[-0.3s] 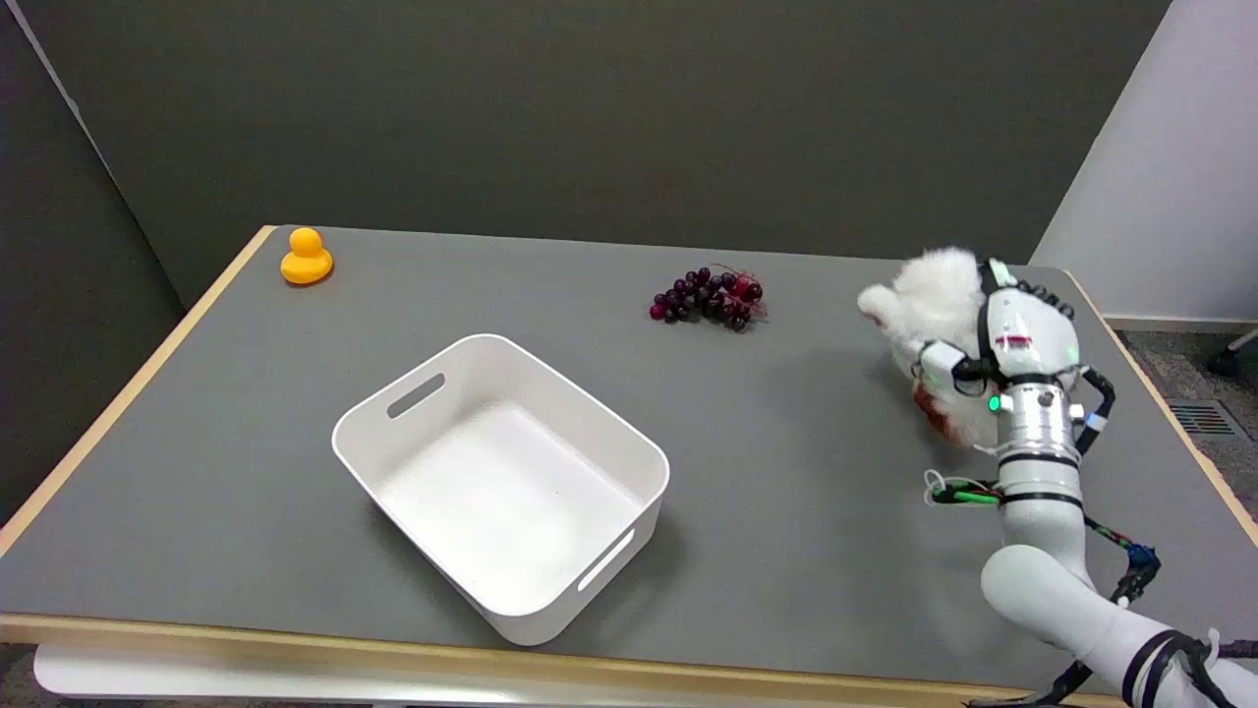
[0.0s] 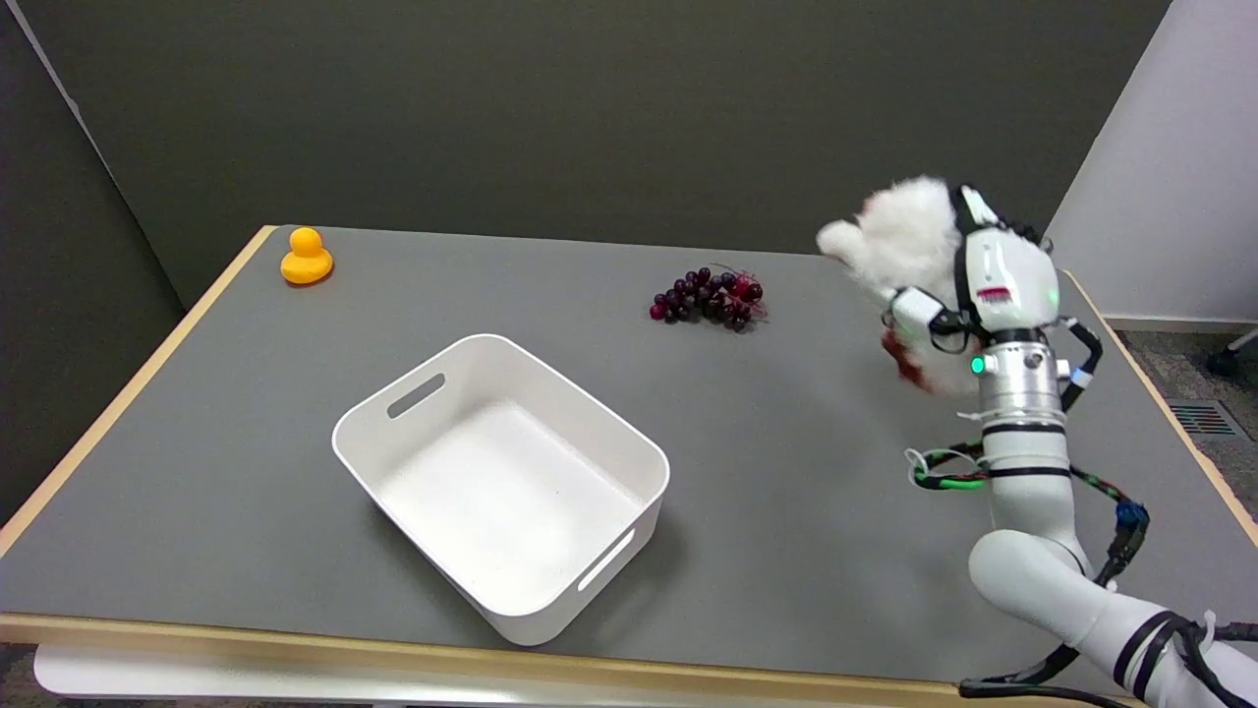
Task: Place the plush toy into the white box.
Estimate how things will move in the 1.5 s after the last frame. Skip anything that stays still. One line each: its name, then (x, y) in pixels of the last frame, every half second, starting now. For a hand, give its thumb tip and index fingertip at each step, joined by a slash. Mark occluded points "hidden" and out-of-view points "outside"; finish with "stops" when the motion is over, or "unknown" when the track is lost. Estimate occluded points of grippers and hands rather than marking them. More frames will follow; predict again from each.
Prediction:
white plush toy: (918, 279) (782, 207) (572, 240) (492, 312)
robot hand: (881, 311)/(943, 199) (753, 252)/(810, 104) (527, 289)/(586, 126) (450, 348)/(502, 201)

